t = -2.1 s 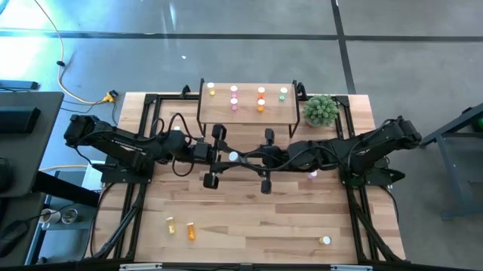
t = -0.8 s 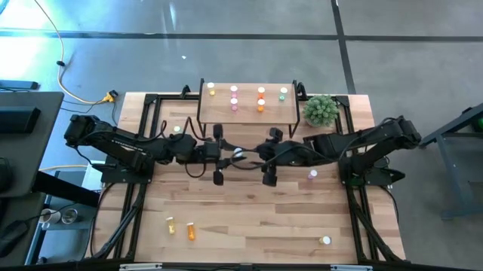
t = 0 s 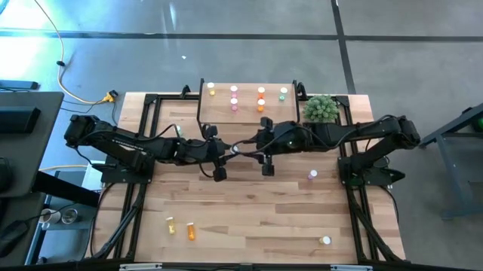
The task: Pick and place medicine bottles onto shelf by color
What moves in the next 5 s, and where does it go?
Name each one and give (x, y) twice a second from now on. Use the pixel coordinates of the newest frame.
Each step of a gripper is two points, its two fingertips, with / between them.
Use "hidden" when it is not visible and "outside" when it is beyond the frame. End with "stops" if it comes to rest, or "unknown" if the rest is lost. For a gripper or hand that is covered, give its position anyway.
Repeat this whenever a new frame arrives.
green medicine bottle with white cap: (235, 152) (235, 155) (236, 155) (236, 155) (236, 153) (236, 153) (238, 151) (247, 139) (270, 119) (284, 105) (285, 105)
robot's right gripper: (244, 154)/(244, 143) (236, 159)/(235, 148) (232, 160)/(232, 150) (232, 158)/(232, 148) (233, 157)/(233, 150) (233, 156)/(233, 151) (233, 156)/(233, 150) (243, 142)/(244, 136) (267, 117)/(268, 111) (278, 109)/(280, 104) (283, 103)/(286, 99)

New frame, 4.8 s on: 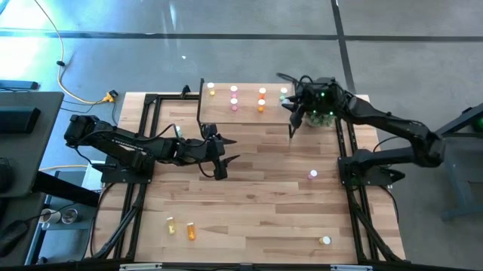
robot's left gripper: (236, 143)/(239, 155) (236, 143)/(239, 155) (237, 145)/(240, 157) (237, 145)/(240, 157) (237, 145)/(239, 157) (237, 145)/(239, 157) (237, 145)/(239, 157) (235, 144)/(238, 156) (234, 144)/(236, 156) (228, 145)/(231, 157) (219, 158)/(221, 170)
robot's right gripper: (282, 105)/(284, 101) (280, 106)/(283, 102) (280, 107)/(282, 103) (279, 107)/(281, 103) (279, 107)/(282, 104) (280, 108)/(283, 103) (280, 107)/(283, 102) (281, 110)/(284, 104) (283, 108)/(287, 103) (285, 112)/(289, 107) (285, 135)/(288, 129)

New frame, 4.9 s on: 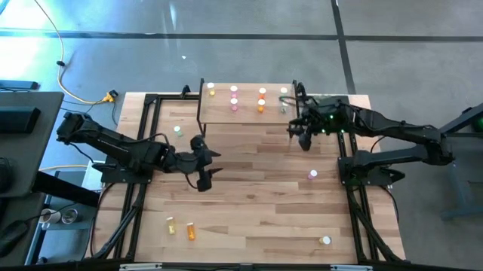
yellow medicine bottle with white cap: (171, 225) (171, 225) hidden hidden hidden hidden hidden hidden hidden hidden (211, 171)
robot's left gripper: (221, 155)/(223, 168) (211, 175)/(213, 187) (193, 200)/(195, 211) (172, 214)/(179, 221) (163, 222)/(171, 228) (161, 224)/(171, 230) (165, 225)/(175, 230) (163, 225)/(171, 230) (166, 226)/(170, 229) (177, 220)/(181, 223) (201, 189)/(203, 193)
robot's right gripper: (286, 129)/(289, 123) (286, 152)/(287, 145) (287, 157)/(288, 150) (284, 158)/(285, 151) (281, 160)/(283, 153) (281, 160)/(283, 153) (281, 160)/(283, 153) (280, 160)/(282, 153) (279, 160)/(281, 153) (278, 159)/(280, 152) (273, 158)/(274, 150)

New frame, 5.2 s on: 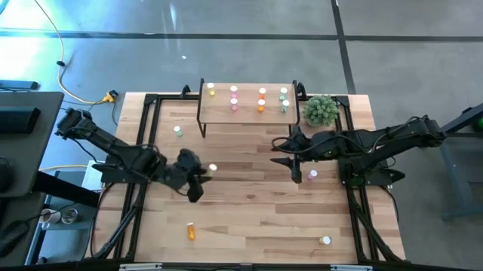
yellow medicine bottle with white cap: (211, 171) (224, 153) (229, 144) (230, 137) (231, 139) (239, 141) (239, 138) (239, 137) (243, 146) (247, 156) (250, 167)
robot's left gripper: (209, 174)/(211, 178) (226, 151)/(227, 157) (233, 143)/(234, 149) (233, 135)/(234, 141) (233, 138)/(234, 144) (241, 138)/(241, 144) (241, 135)/(241, 141) (240, 134)/(241, 140) (235, 134)/(237, 144) (233, 144)/(235, 154) (234, 154)/(235, 163)
robot's right gripper: (270, 159)/(271, 151) (266, 155)/(265, 146) (254, 148)/(255, 137) (240, 146)/(241, 133) (235, 141)/(236, 129) (235, 146)/(235, 134) (235, 143)/(235, 134) (235, 140)/(235, 134) (236, 141)/(236, 136) (244, 152)/(246, 148) (248, 174)/(248, 170)

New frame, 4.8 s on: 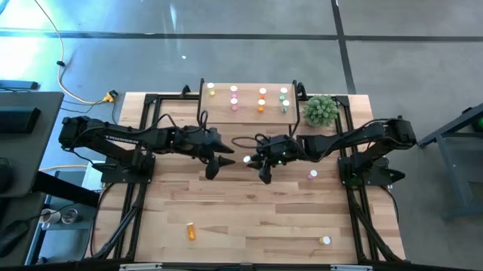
yellow medicine bottle with white cap: (250, 161) (251, 176) (251, 178) (250, 178) (249, 178) (249, 178) (249, 177) (249, 177) (248, 175) (243, 167) (236, 151)
robot's left gripper: (234, 152)/(235, 162) (239, 166)/(239, 174) (245, 173)/(245, 182) (247, 173)/(247, 182) (247, 173)/(247, 182) (247, 175)/(247, 181) (247, 175)/(248, 180) (247, 175)/(248, 179) (245, 172)/(246, 177) (242, 169)/(243, 174) (235, 151)/(237, 155)
robot's right gripper: (247, 165)/(248, 161) (248, 180)/(249, 176) (249, 183)/(249, 180) (248, 184)/(248, 180) (246, 183)/(246, 179) (246, 183)/(246, 179) (246, 183)/(246, 179) (246, 182)/(246, 176) (248, 183)/(249, 175) (250, 176)/(251, 169) (253, 164)/(254, 157)

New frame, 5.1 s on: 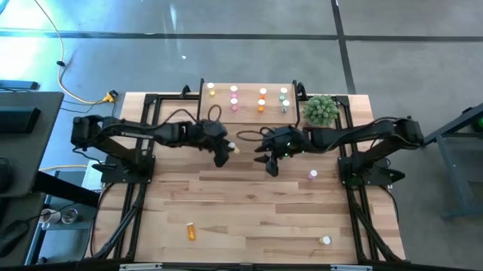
yellow medicine bottle with white cap: (235, 148) (219, 117) (209, 95) (210, 98) (211, 101) (212, 104) (212, 104) (212, 104) hidden hidden (212, 104)
robot's left gripper: (232, 146)/(234, 150) (217, 115)/(219, 120) (207, 93)/(210, 97) (209, 105)/(211, 110) (207, 102)/(210, 106) (209, 103)/(212, 107) (208, 102)/(212, 108) (209, 101)/(213, 107) (211, 94)/(215, 100) (212, 96)/(216, 102) (213, 118)/(216, 125)
robot's right gripper: (254, 160)/(255, 152) (257, 144)/(259, 136) (259, 135)/(262, 128) (261, 131)/(264, 124) (261, 130)/(264, 124) (261, 130)/(264, 124) (261, 130)/(264, 124) (261, 130)/(264, 124) (261, 130)/(264, 124) (269, 132)/(272, 126) (287, 141)/(291, 134)

